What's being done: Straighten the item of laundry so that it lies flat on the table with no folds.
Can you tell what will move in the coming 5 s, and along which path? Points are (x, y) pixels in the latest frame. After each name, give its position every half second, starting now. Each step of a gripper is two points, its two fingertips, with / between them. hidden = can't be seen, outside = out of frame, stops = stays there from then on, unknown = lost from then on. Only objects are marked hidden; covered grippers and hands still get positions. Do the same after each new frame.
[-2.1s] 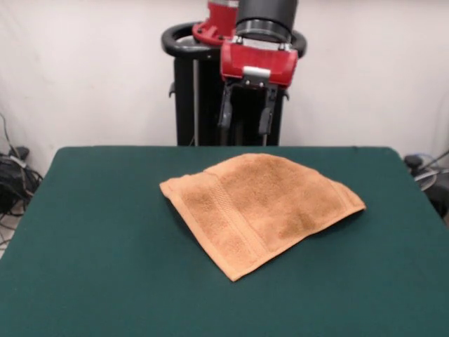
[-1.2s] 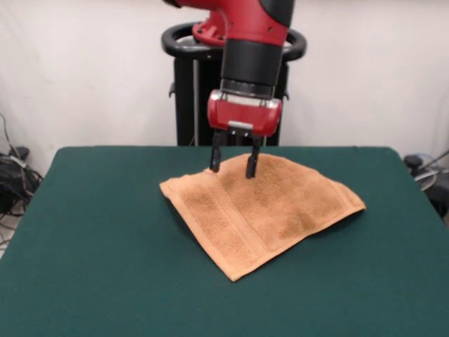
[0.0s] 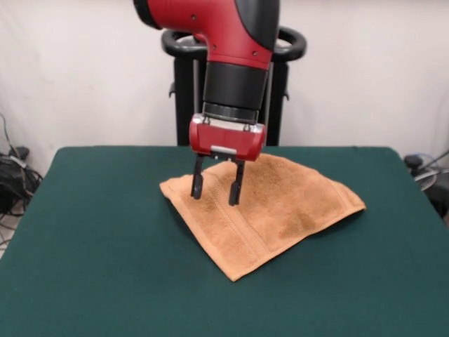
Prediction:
gripper: (230, 202)/(205, 198) (248, 213)/(223, 209) (262, 221)/(237, 218) (260, 238)/(235, 234) (244, 250)/(219, 246) (231, 250)/(207, 246) (233, 253)/(210, 249) (233, 256)/(210, 252) (230, 257)/(225, 257) stops

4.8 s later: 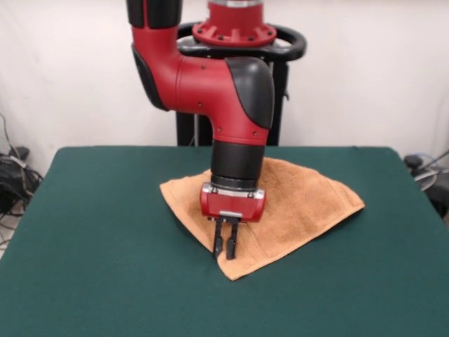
orange towel: (257, 209) (253, 212) (235, 220) (213, 234) (187, 244) (173, 244) (173, 238) (162, 234) (140, 227) (107, 211) (84, 192)
gripper: (227, 257)/(227, 257) (221, 256)/(221, 256) (187, 262)/(187, 262) (148, 264)/(148, 264) (100, 266)/(100, 266) (88, 245)/(88, 245) (86, 197)/(86, 197) (81, 169)/(81, 169) (78, 143)/(78, 143) (64, 108)/(64, 108) (46, 78)/(46, 78)

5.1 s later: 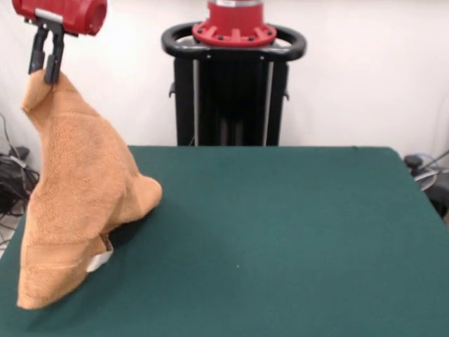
orange towel: (81, 188) (75, 156) (82, 132) (100, 134) (122, 142) (153, 158) (194, 180) (225, 192) (244, 203) (262, 206) (273, 211)
gripper: (47, 79)/(46, 79) (49, 47)/(49, 47) (52, 16)/(52, 16) (63, 9)/(63, 9) (102, 22)/(102, 22) (133, 38)/(133, 38) (183, 76)/(183, 76) (232, 98)/(232, 98) (265, 109)/(265, 109) (298, 117)/(298, 117) (321, 131)/(321, 131)

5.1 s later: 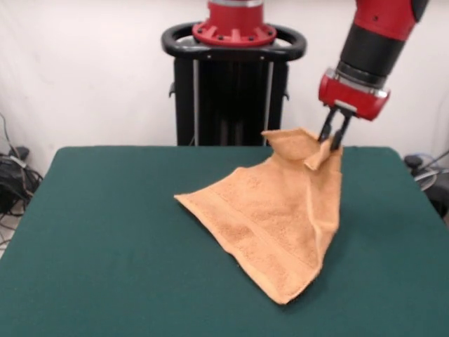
orange towel: (275, 212) (279, 222) stops
gripper: (332, 149)/(327, 147) (342, 167)/(320, 158) (349, 164)/(327, 154) (347, 160)/(324, 151) (306, 170)/(286, 159) (293, 176)/(272, 165) (286, 189)/(266, 178) (288, 201)/(269, 191) (296, 209)/(276, 199) (301, 219)/(282, 210) (308, 225)/(289, 216)

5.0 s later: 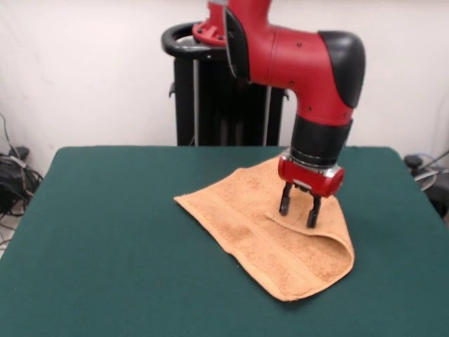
gripper: (307, 223)/(288, 214) (309, 226)/(290, 218) (297, 221)/(295, 220) (298, 219)/(298, 219) (333, 214)/(333, 214) (373, 210)/(373, 210) (378, 208)/(378, 208) (377, 199)/(377, 199) (389, 178)/(389, 178) (370, 186)/(370, 186) (340, 194)/(340, 194)

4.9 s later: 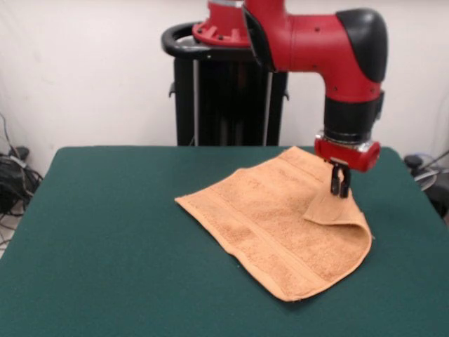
orange towel: (285, 220) (285, 220) (285, 220) (285, 220) (285, 220) (285, 220) (285, 220) (285, 221) (286, 221) (289, 223) (300, 228)
gripper: (345, 194)/(345, 194) (327, 192)/(327, 192) (328, 202)/(328, 202) (320, 211)/(320, 211) (316, 211)/(316, 211) (308, 220)/(308, 220) (305, 231)/(305, 231) (304, 232)/(304, 232) (311, 233)/(311, 233) (314, 234)/(314, 234) (327, 236)/(327, 236)

